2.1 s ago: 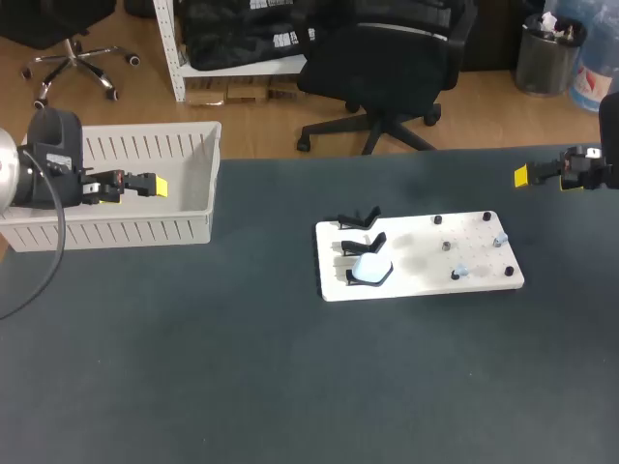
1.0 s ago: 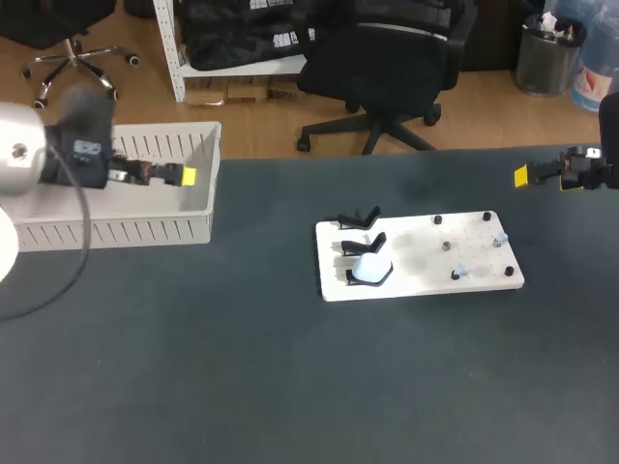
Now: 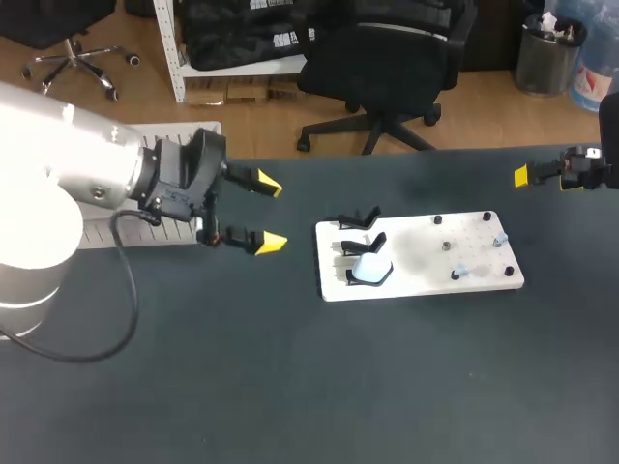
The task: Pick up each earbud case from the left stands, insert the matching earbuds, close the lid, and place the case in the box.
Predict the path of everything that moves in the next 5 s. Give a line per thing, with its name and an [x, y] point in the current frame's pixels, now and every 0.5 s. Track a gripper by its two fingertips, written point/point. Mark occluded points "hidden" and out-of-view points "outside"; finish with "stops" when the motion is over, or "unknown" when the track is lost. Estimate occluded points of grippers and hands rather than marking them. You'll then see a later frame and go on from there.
robot's left gripper: [279, 192]/[282, 241] [307, 229]/[304, 265] [327, 249]/[326, 273] [342, 256]/[342, 278] [352, 255]/[353, 282] [357, 257]/[359, 283] [363, 262]/[365, 282] [366, 260]/[368, 279] [366, 261]/[368, 279] stops

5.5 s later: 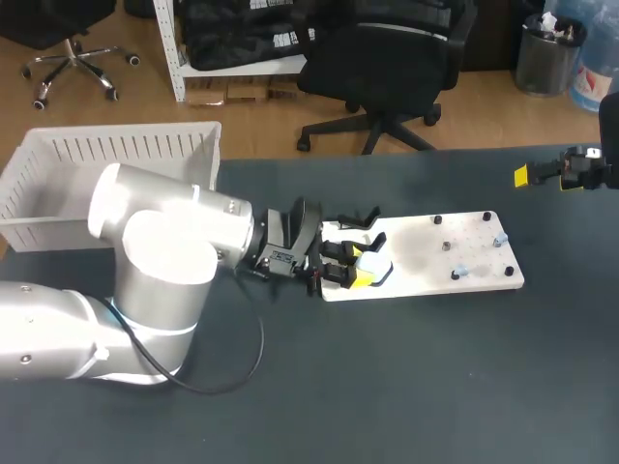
light blue earbud case: [372, 267] [366, 245] [359, 224] [359, 216] [364, 217] [368, 218] [379, 218] [380, 224] stops
robot's left gripper: [371, 264]/[372, 277] [369, 247]/[370, 258] [361, 213]/[362, 224] [360, 215]/[361, 226] [360, 215]/[361, 226] [371, 217]/[371, 229] [384, 215]/[384, 227] [383, 219]/[383, 232] stops
robot's right gripper: [520, 181]/[562, 185] [520, 181]/[562, 185] [520, 181]/[562, 185] [520, 181]/[562, 185] [520, 181]/[562, 185] [519, 185]/[561, 187] [497, 209]/[537, 200] [452, 226]/[493, 213] [419, 243]/[461, 228] [394, 241]/[435, 226] [388, 236]/[428, 223]

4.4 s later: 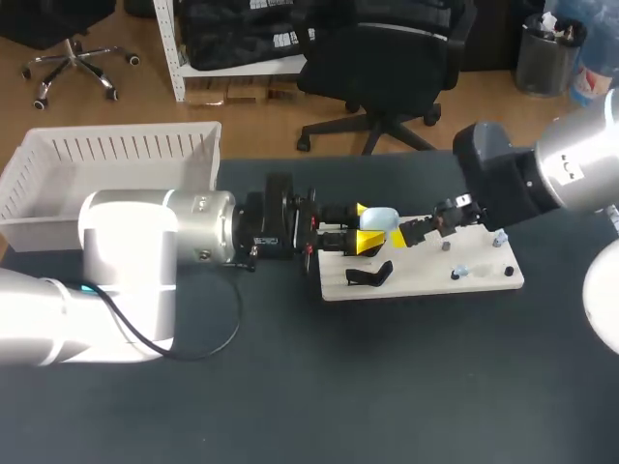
light blue earbud case: [378, 224] [378, 224] [378, 224] [378, 220] [372, 223] [353, 233] stops
robot's left gripper: [383, 220]/[383, 233] [383, 220]/[383, 233] [383, 220]/[383, 233] [383, 220]/[383, 233] [376, 224]/[376, 237] [356, 234]/[357, 248] stops
robot's right gripper: [398, 242]/[439, 227] [387, 236]/[428, 223] [387, 234]/[428, 222] [388, 225]/[429, 214] [411, 195]/[453, 180] [451, 210]/[497, 195] [467, 226]/[511, 207] [490, 245]/[533, 222] [495, 244]/[529, 225] [496, 243]/[518, 232] [499, 243]/[519, 234]

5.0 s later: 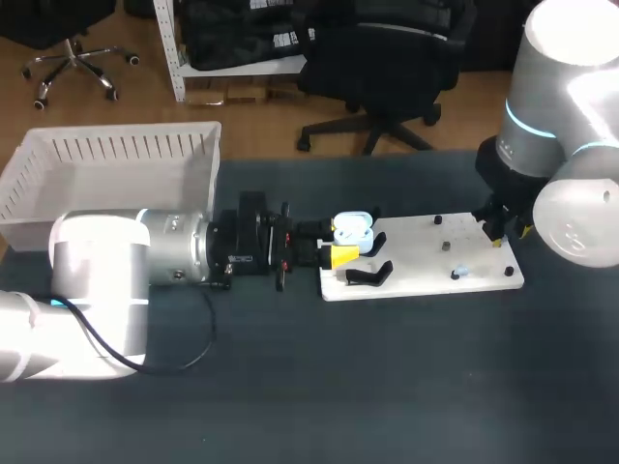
light blue earbud: [501, 239] [501, 239] hidden [505, 226] [460, 228] [387, 235] [369, 231] [372, 215] [375, 213] [369, 210] [373, 223]
robot's right gripper: [499, 243]/[519, 234] [499, 243]/[515, 237] [503, 242]/[511, 239] [500, 230]/[508, 226] [458, 236]/[469, 233] [393, 234]/[404, 230] [388, 233]/[400, 229] [379, 210]/[391, 210] [376, 215]/[387, 218] [369, 211]/[379, 215] [379, 224]/[386, 230]

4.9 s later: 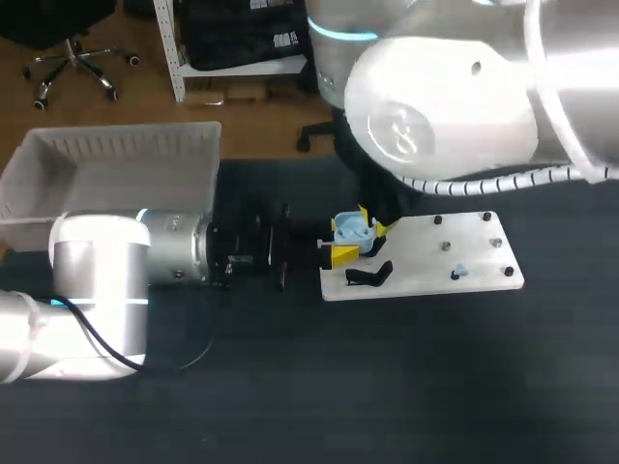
light blue earbud: [373, 224] [370, 218] [361, 220] [355, 223] [353, 226] [353, 226] [353, 226] [353, 229] [354, 231] stops
robot's right gripper: [377, 228]/[384, 235] [375, 220]/[382, 226] [366, 223]/[372, 229] [360, 224]/[366, 230] [358, 227]/[363, 233] [359, 227]/[364, 233] [359, 226]/[364, 233] [359, 229]/[364, 235] [359, 230]/[364, 237] stops

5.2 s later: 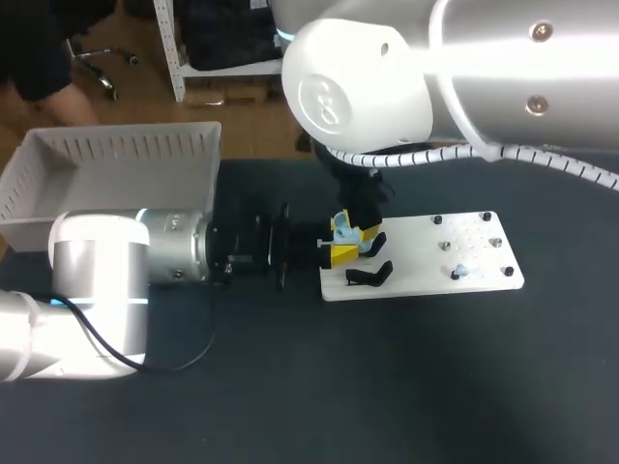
robot's right gripper: [360, 230]/[368, 240] [364, 209]/[380, 225] [427, 235]/[455, 249] [441, 251]/[482, 265] [463, 272]/[493, 278] [463, 272]/[491, 276] [459, 272]/[485, 275] [452, 271]/[475, 274] [455, 271]/[473, 274] [458, 270]/[475, 273] [460, 272]/[474, 275]

